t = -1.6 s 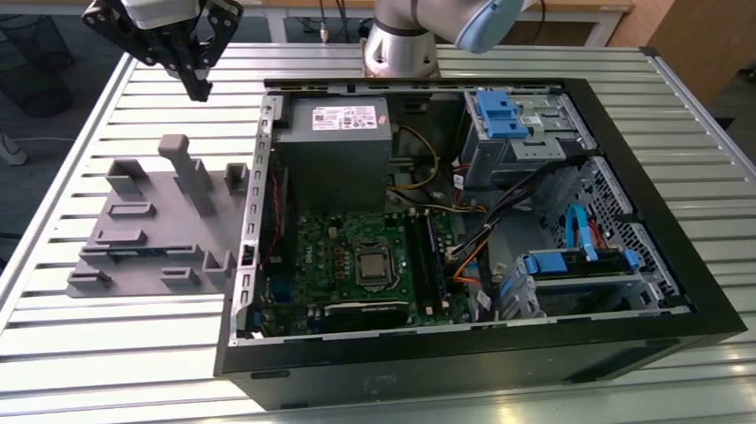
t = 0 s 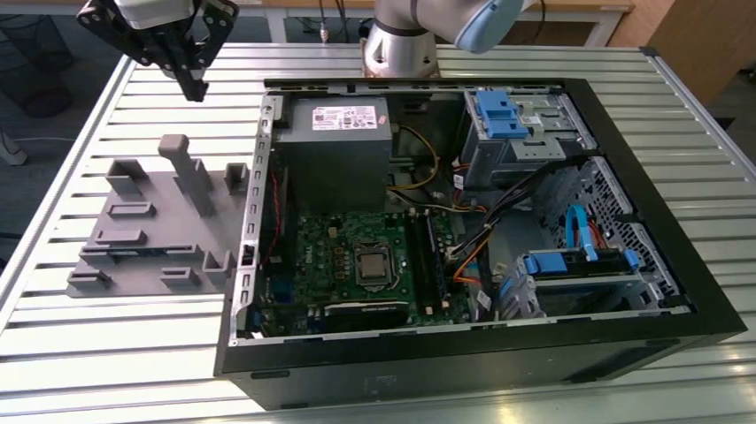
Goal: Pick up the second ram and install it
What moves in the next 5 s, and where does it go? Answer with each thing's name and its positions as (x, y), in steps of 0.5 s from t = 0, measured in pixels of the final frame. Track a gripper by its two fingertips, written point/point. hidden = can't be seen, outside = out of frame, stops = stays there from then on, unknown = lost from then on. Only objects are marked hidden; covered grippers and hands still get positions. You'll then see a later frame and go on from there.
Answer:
gripper: (200, 101)/(200, 101) (194, 101)/(193, 101) (186, 101)/(186, 101) (181, 101)/(180, 101) (176, 101)/(175, 101) (172, 101)/(171, 101) (169, 101)/(168, 101) (167, 102)/(166, 102) (160, 102)/(159, 102) (153, 103)/(152, 103) (147, 107)/(146, 107)

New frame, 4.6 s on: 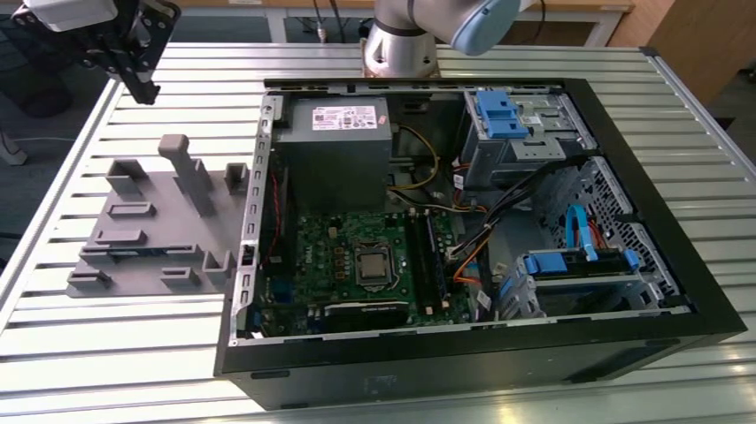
gripper: (152, 104)/(151, 104) (145, 108)/(145, 108) (140, 112)/(140, 112) (134, 113)/(134, 113) (117, 114)/(116, 114) (97, 115)/(96, 115) (89, 115)/(89, 115) stops

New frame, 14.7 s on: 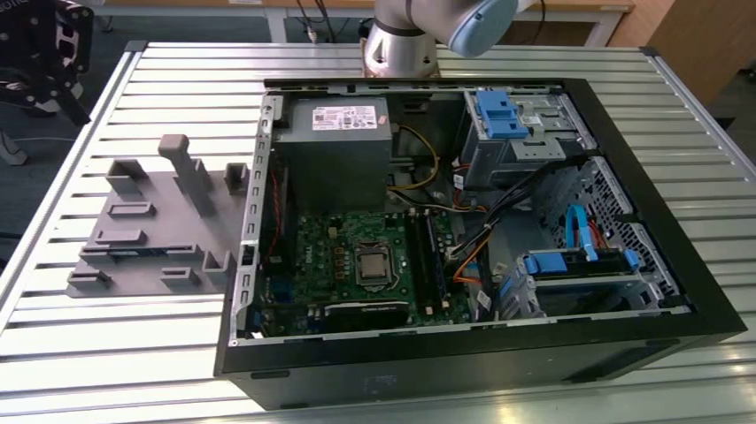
gripper: (83, 127)/(82, 127) (83, 128)/(82, 128) (82, 129)/(82, 130) (78, 131)/(78, 131) (79, 132)/(78, 132) (78, 133)/(78, 133) (71, 135)/(70, 135) (70, 135)/(69, 136) (74, 131)/(66, 142) (77, 131)/(67, 145) (80, 137)/(70, 151)

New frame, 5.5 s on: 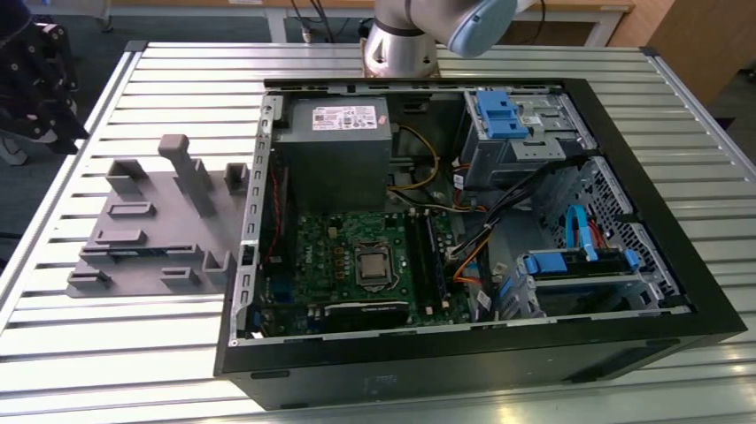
gripper: (82, 142)/(72, 156) (83, 145)/(75, 159) (84, 145)/(75, 160) (85, 147)/(76, 161) (86, 149)/(77, 163) (89, 153)/(80, 167) (90, 154)/(81, 168) (91, 155)/(82, 169) (92, 157)/(84, 171) stops

